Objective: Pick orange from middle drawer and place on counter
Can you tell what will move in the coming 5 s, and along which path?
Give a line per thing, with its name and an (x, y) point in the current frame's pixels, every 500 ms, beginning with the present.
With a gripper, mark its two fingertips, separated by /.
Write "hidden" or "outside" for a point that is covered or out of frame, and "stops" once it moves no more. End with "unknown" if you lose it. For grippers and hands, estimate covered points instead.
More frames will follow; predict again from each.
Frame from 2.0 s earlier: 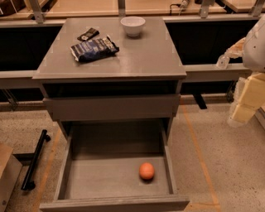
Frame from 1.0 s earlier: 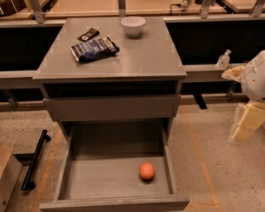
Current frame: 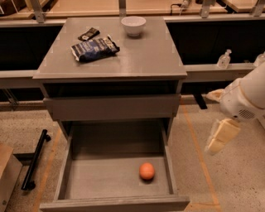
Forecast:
robot gripper: (209, 152)/(207, 96) (186, 159)/(189, 112) (179, 163)/(182, 120) (175, 170)/(178, 129) (164, 178)/(167, 141) (155, 178)/(160, 144) (153, 179)/(160, 147) (144, 176)/(150, 143) (137, 172)/(141, 141) (134, 173)/(140, 143) (134, 173)/(141, 145)

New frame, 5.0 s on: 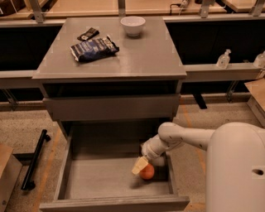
orange: (147, 171) (147, 171) (147, 171) (147, 171) (147, 171) (147, 165) (145, 151) (144, 132) (148, 111) (153, 90) (158, 69)
robot gripper: (134, 173)/(141, 145) (137, 176)/(146, 147) (140, 178)/(148, 151) (140, 176)/(146, 158) (140, 174)/(145, 161) (140, 168)/(144, 156) (137, 154)/(141, 141) (139, 135)/(139, 121) (143, 115)/(141, 99) (148, 94)/(146, 78) (152, 73)/(151, 56)

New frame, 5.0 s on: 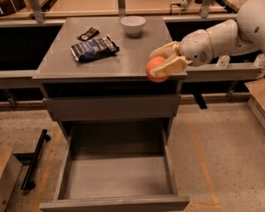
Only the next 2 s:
orange: (158, 69) (152, 59) (144, 47) (139, 47) (135, 50)
robot gripper: (152, 73)/(151, 56) (145, 63)/(145, 45) (136, 51)/(139, 34) (130, 52)/(133, 35) (129, 56)/(130, 38)

